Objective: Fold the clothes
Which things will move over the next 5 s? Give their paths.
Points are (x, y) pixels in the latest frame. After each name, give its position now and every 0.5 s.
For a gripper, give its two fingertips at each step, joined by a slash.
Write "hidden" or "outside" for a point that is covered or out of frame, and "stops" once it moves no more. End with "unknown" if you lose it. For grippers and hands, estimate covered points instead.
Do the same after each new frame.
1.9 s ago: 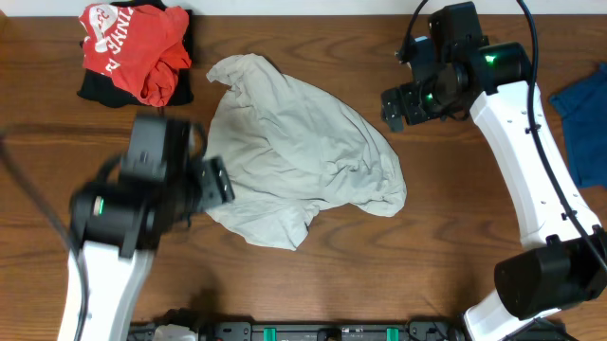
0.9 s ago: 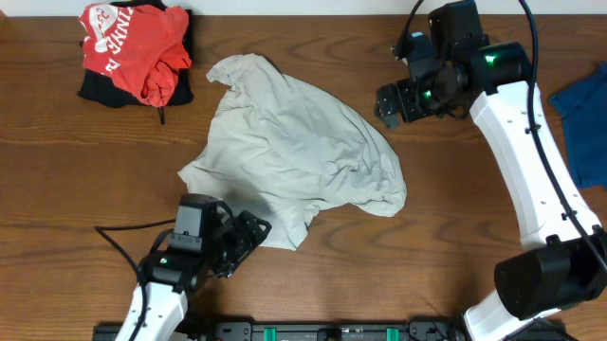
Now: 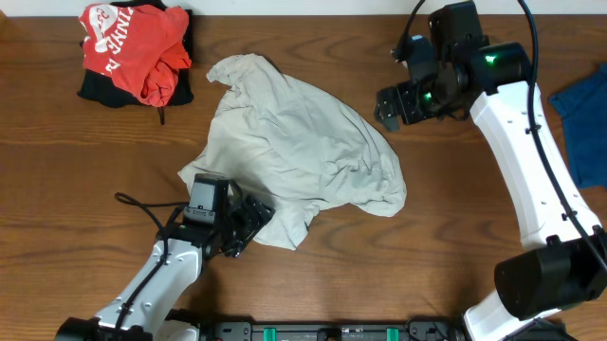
light grey t-shirt: (289, 154) (289, 154) (289, 154) (289, 154) (289, 154) (289, 154) (289, 154) (304, 160) (318, 166) (321, 169) (321, 170)
robot's left gripper: (256, 231)/(274, 212) (264, 232)/(264, 232) (263, 233)/(264, 233) (263, 233)/(264, 233) (263, 233)/(264, 233) (263, 233)/(264, 233) (264, 233)/(264, 233) (263, 243)/(264, 242) stops
robot's right gripper: (376, 115)/(420, 102) (382, 147)/(421, 140) (333, 196)/(374, 189) (315, 208)/(351, 217) (317, 189)/(348, 203) (320, 189)/(350, 203) (341, 195)/(341, 195) (365, 171)/(365, 171) (432, 121)/(437, 124) (435, 124)/(469, 137) (396, 159)/(432, 158)

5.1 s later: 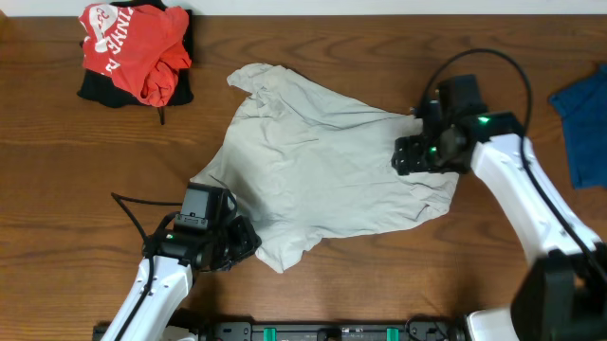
robot's left gripper: (260, 241)/(261, 241) (260, 241)/(261, 241) (261, 241)/(261, 240) (261, 241)/(261, 240) (261, 240)/(261, 240) (261, 240)/(261, 239) (263, 233)/(263, 233) (245, 248)/(275, 233) (238, 274)/(270, 255) (233, 265)/(266, 251) (239, 261)/(269, 248)
robot's right gripper: (392, 162)/(427, 160) (387, 173)/(415, 168) (389, 173)/(409, 169) (390, 172)/(407, 168) (390, 175)/(408, 171) (398, 172)/(398, 172) (407, 154)/(407, 154) (422, 145)/(422, 145) stops

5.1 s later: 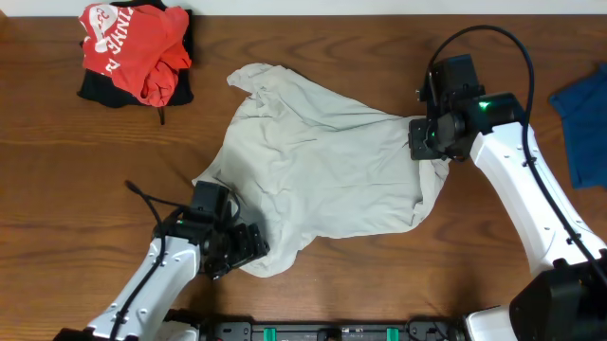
light grey t-shirt: (316, 170) (316, 170) (315, 173) (328, 181) (341, 189) (344, 181) (332, 150) (358, 123) (340, 129) (322, 156) (358, 114)
robot's left gripper: (241, 260)/(270, 247) (261, 260)/(264, 259) (261, 259)/(262, 259) (259, 213)/(260, 213) (240, 180)/(241, 180) (180, 138)/(181, 138) (184, 72)/(185, 72) (168, 51)/(170, 50) (127, 83)/(129, 83) (95, 82)/(97, 82) outside
robot's right gripper: (423, 145)/(423, 145) (423, 145)/(423, 145) (423, 140)/(423, 140) (445, 114)/(445, 114) (502, 93)/(502, 93) (577, 73)/(577, 73) outside outside outside outside outside

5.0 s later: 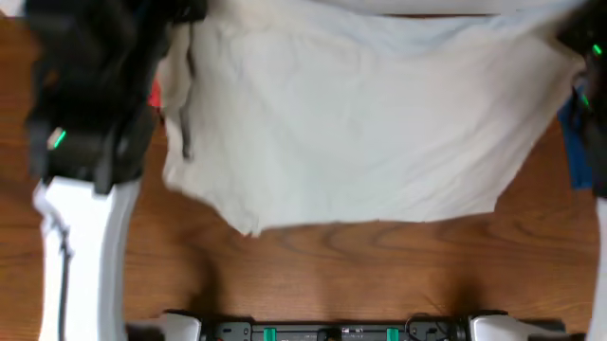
light grey t-shirt: (358, 114) (375, 43) (365, 28) (353, 124) (341, 158) stops
robot's left gripper: outside outside (210, 10)/(212, 10) (213, 133)/(219, 133) (190, 153)/(244, 144) (199, 185)/(249, 178) (198, 204)/(248, 195) (211, 241)/(256, 226) (216, 256)/(257, 239) (212, 259)/(250, 239) (213, 254)/(250, 234)
robot's right gripper: outside outside (547, 17)/(547, 17) (516, 121)/(519, 122) (487, 123)/(548, 141) (487, 120)/(548, 136) (486, 124)/(548, 140) (485, 119)/(545, 135) (484, 116)/(544, 132) stops

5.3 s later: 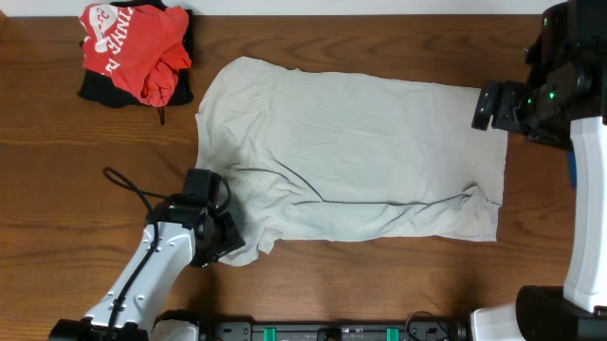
robot's left gripper: (222, 248)/(240, 238) (230, 247)/(231, 247) (231, 248)/(231, 247) (231, 248)/(231, 247) (231, 248)/(231, 247) (231, 248)/(231, 247) (233, 253)/(233, 253) (235, 248)/(235, 248) (234, 258)/(235, 258) (223, 231)/(224, 230) (210, 186)/(210, 186)
robot's right gripper: (477, 116)/(538, 131) (466, 125)/(524, 140) (455, 146)/(503, 170) (457, 179)/(496, 210) (452, 182)/(486, 212) (461, 193)/(473, 204) (469, 205)/(469, 205) (477, 210)/(477, 210) (484, 222)/(484, 222) (492, 228)/(492, 228) (494, 206)/(494, 206)

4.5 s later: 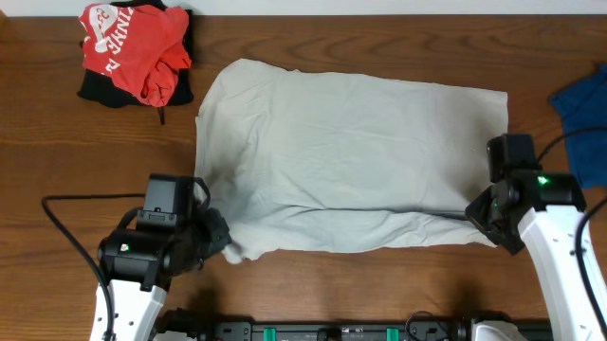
light grey t-shirt: (341, 163) (346, 151) (348, 145) stops
robot's left gripper: (223, 231)/(224, 230) (210, 186)/(210, 186) (218, 160)/(219, 160) (225, 148)/(226, 148) (217, 150)/(220, 149) (208, 139)/(221, 136) (199, 144)/(228, 136) (215, 153)/(240, 150) (254, 179)/(261, 178) (261, 173)/(266, 172) (263, 168)/(269, 167)
robot's right gripper: (492, 228)/(492, 228) (494, 206)/(494, 206) (494, 199)/(494, 199) (497, 182)/(497, 182) (505, 184)/(505, 184) (511, 187)/(511, 187) (501, 172)/(535, 207) (459, 170)/(485, 182) (443, 171)/(461, 178) (430, 174)/(432, 175) (401, 181)/(405, 182)

